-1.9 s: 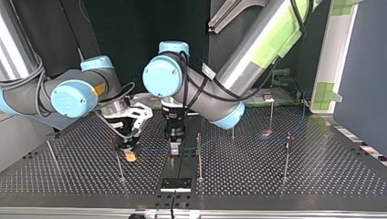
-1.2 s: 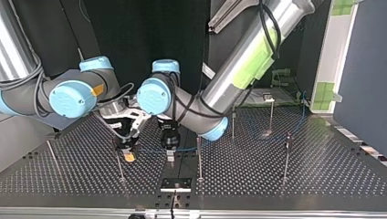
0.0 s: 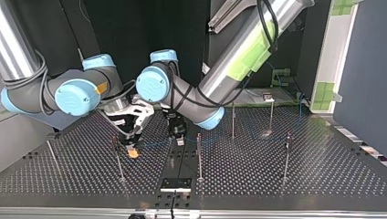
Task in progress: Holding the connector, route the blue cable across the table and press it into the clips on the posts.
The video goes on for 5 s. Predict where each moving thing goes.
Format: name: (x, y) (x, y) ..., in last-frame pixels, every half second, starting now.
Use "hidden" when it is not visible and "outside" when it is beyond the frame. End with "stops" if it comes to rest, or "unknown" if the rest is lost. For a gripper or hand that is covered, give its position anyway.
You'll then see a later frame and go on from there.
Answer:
blue cable: (233, 126) (234, 124) (234, 123) (233, 120) (233, 118) (233, 116) (232, 114) (231, 116) (229, 118) (228, 119) (227, 121)
robot's left gripper: (181, 144) (181, 144) (185, 138) (187, 130) (194, 115) (195, 100) (193, 94) (191, 103) (186, 109) (188, 123) (190, 125)
robot's right gripper: (137, 148) (139, 144) (142, 136) (147, 121) (147, 113) (148, 104) (147, 94) (144, 99) (138, 104) (134, 109) (130, 119)

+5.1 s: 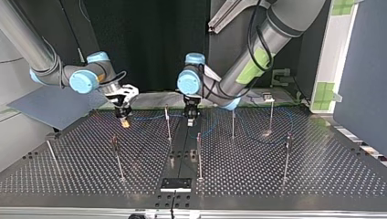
blue cable: (226, 121) (223, 120) (221, 120) stops
robot's left gripper: (190, 123) (185, 116) (176, 109) (156, 102) (152, 103) (154, 104) (153, 110) (148, 114) (156, 100) (151, 96) (148, 108)
robot's right gripper: (129, 121) (121, 120) (118, 120) (114, 120) stops

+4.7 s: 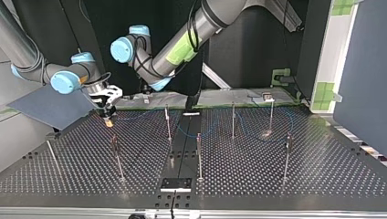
blue cable: (218, 120) (218, 120) (218, 120) (218, 120) (217, 121) (212, 122) (207, 123) (203, 123) stops
robot's left gripper: (149, 100) (151, 111) (157, 112) (152, 118) (150, 119) (146, 119) (135, 122) (135, 129) (138, 132) (143, 137) (144, 151)
robot's right gripper: (113, 120) (113, 120) (114, 120) (114, 121) (112, 122) (102, 131) (90, 136) (81, 140) (85, 140) (85, 141) (84, 144)

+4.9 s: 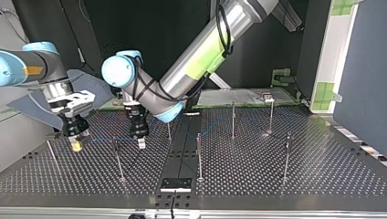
robot's left gripper: (143, 147) (143, 152) (142, 144) (141, 138) (132, 130) (140, 137) (157, 136) (167, 118) (166, 84) (173, 75) (188, 81)
robot's right gripper: (84, 143) (81, 145) (81, 145) (81, 145) (81, 145) (86, 144) (91, 143) stops

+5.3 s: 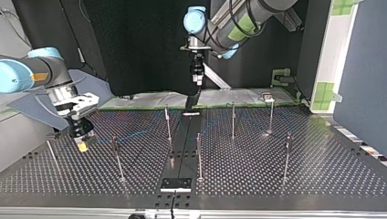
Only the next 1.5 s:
robot's left gripper: (197, 83) (212, 83) (221, 83) (221, 83)

